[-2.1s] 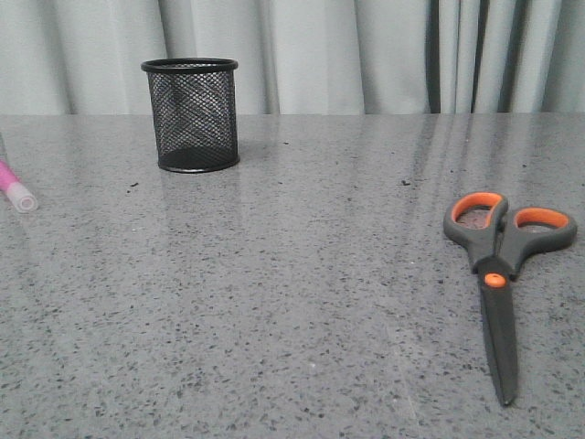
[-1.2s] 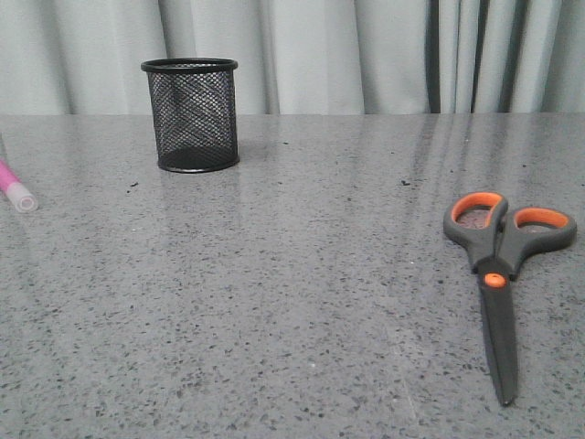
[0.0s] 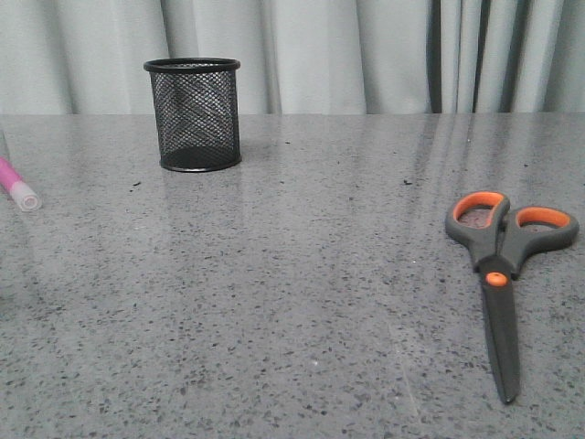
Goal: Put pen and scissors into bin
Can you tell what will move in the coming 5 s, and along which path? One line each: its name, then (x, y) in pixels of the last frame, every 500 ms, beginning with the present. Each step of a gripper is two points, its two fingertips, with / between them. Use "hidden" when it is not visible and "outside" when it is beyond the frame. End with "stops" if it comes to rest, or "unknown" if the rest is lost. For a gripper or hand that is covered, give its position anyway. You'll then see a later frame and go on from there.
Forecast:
pink pen: (9, 180) (9, 180) (9, 180) (35, 155) (100, 93) (164, 30) (195, 39) (192, 68) (189, 91) (188, 100) (188, 100)
robot's left gripper: outside (36, 187)/(69, 171) (56, 211)/(87, 197) (52, 230)/(76, 224) (117, 137)/(125, 134) outside (262, 38)/(269, 36) outside outside stops
robot's right gripper: outside outside outside outside outside outside outside outside outside (496, 188)/(579, 195) (447, 269)/(534, 277)

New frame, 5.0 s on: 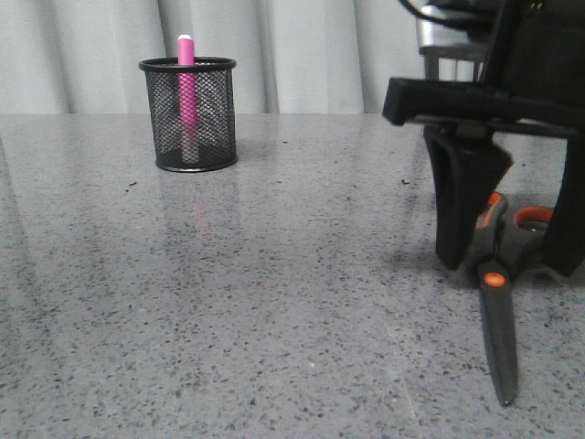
grey and orange scissors: (501, 271) (503, 271) hidden hidden (184, 15) (187, 66) (187, 73) stops
robot's right gripper: (447, 269)/(534, 277) (475, 300)/(532, 301) (364, 110)/(386, 111) outside (185, 23)/(202, 25) (183, 59)/(209, 62) outside outside outside stops

